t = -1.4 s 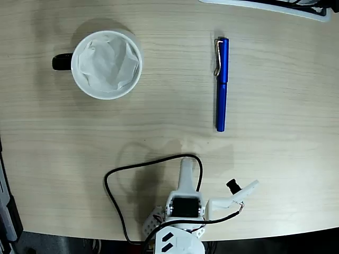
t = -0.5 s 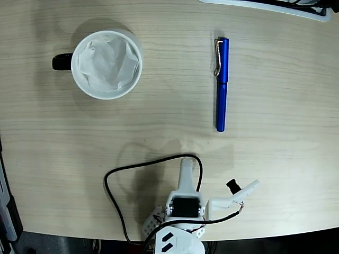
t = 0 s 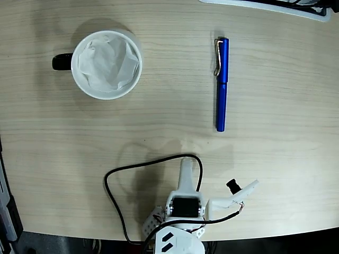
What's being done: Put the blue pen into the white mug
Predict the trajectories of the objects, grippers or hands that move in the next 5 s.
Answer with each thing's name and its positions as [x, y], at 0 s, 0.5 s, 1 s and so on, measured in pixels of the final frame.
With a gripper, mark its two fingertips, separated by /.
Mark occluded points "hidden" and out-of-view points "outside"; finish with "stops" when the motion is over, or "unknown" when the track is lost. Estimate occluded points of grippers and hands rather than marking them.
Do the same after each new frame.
gripper: [187, 157]/[187, 157] [187, 157]/[187, 157] [187, 157]/[187, 157] [187, 157]/[187, 157] [187, 157]/[187, 157] [190, 161]/[190, 161] [205, 164]/[205, 164] [242, 142]/[242, 142] [276, 79]/[276, 79] [240, 57]/[237, 56] [235, 68]/[221, 64]

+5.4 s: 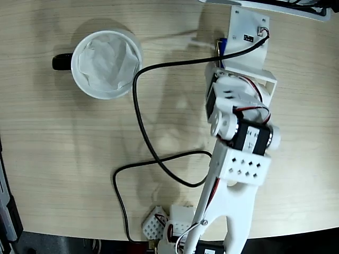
blue pen: [222, 84] [221, 84] [219, 84] [218, 84] hidden hidden [151, 83] [132, 76] [113, 68] [102, 61] [103, 54]
gripper: [238, 64]/[221, 59] [231, 58]/[214, 53] [231, 59]/[224, 57] [231, 59]/[225, 58] [233, 55]/[227, 53] [205, 64]/[199, 60] [171, 61]/[162, 59] [139, 59]/[130, 60] [105, 65]/[95, 68] [110, 61]/[102, 63] [109, 59]/[80, 68]

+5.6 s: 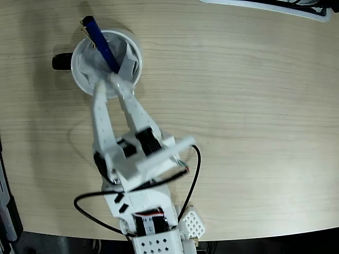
gripper: [119, 94]/[118, 95] [195, 140]/[195, 140] [194, 133]/[194, 133] [192, 143]/[192, 143] stops

